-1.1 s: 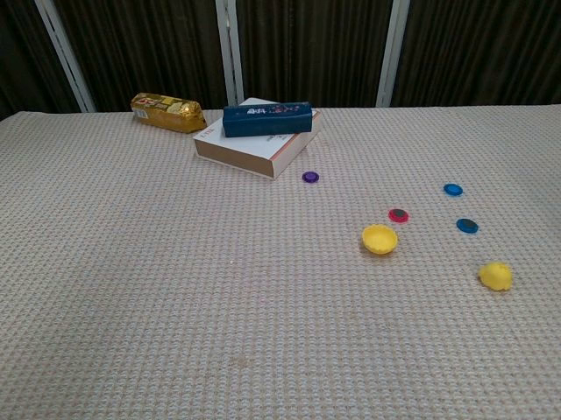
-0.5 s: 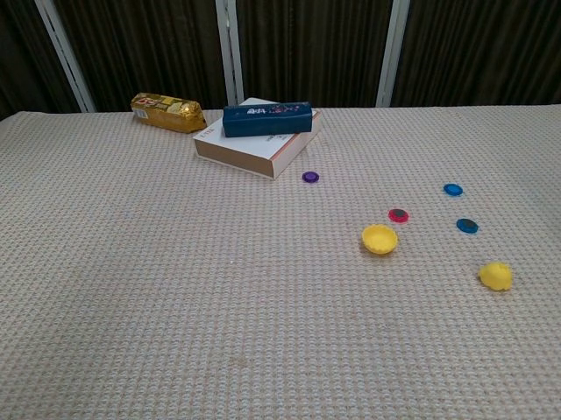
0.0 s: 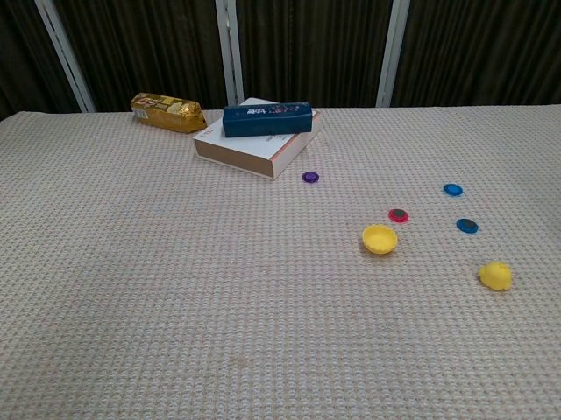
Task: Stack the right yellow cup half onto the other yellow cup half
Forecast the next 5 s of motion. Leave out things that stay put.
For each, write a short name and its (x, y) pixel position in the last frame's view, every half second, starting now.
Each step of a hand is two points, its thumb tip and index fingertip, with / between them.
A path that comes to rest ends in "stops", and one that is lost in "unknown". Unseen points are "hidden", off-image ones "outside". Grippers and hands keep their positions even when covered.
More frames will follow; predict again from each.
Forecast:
yellow domed cup half: (495, 276) (495, 276) (495, 276) (495, 276) (495, 276) (495, 276) (497, 275) (502, 272) (502, 271) (486, 258) (433, 242)
right robot hand: outside outside (522, 283)/(486, 203) (476, 291)/(454, 242) (480, 297)/(465, 260) (479, 297)/(469, 267) (487, 289)/(469, 255) (501, 286)/(485, 257) (500, 286)/(487, 262) (484, 273)/(471, 248) (432, 257)/(419, 233)

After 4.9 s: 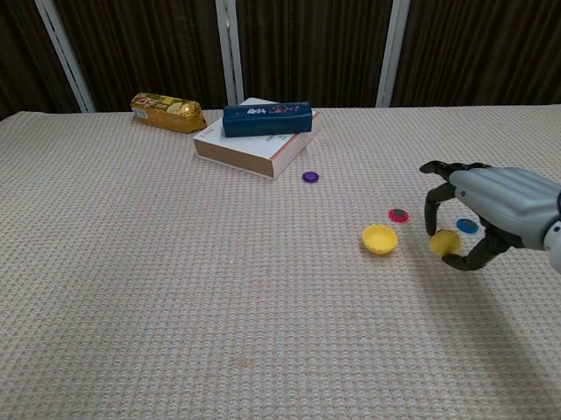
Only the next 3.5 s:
yellow domed cup half: (445, 243) (396, 238) (387, 233) (383, 235) stops
right robot hand: (444, 258)/(431, 234) (394, 251)/(382, 229) (386, 246)/(375, 224) (381, 248)/(369, 227) (380, 252)/(367, 230) (378, 250)/(362, 223) (418, 254)/(373, 171) outside

